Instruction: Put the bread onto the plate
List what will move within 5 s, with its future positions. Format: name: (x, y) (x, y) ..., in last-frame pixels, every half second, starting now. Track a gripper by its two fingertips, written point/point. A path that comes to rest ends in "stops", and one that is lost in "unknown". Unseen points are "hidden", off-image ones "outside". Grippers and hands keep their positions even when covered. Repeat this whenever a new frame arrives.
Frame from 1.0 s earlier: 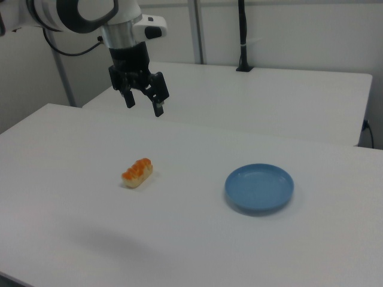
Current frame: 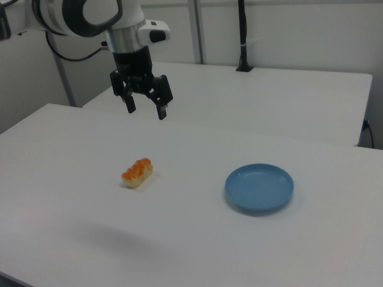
orange-topped bread: (137, 173) (137, 173) (137, 173) (137, 173) (146, 169) (165, 160) (184, 152) (207, 155) (236, 168) (255, 179) (256, 186)
gripper: (162, 117)/(134, 111) (165, 128)/(137, 123) (149, 144)/(126, 137) (144, 159)/(125, 151) (149, 169)/(131, 164) (148, 173)/(136, 170) (177, 154)/(169, 153) (227, 157)/(216, 159) (246, 172)/(237, 173) (263, 182)/(254, 181) (263, 187)/(248, 186)

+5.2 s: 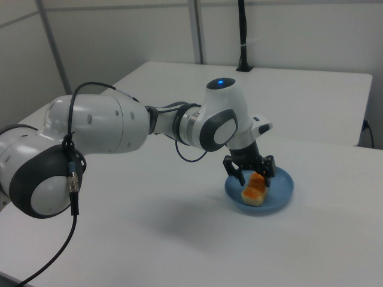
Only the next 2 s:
gripper: (267, 185)/(245, 184) (276, 162)/(247, 158) (229, 120)/(202, 108) (164, 105)/(144, 90) (163, 104)/(137, 93)

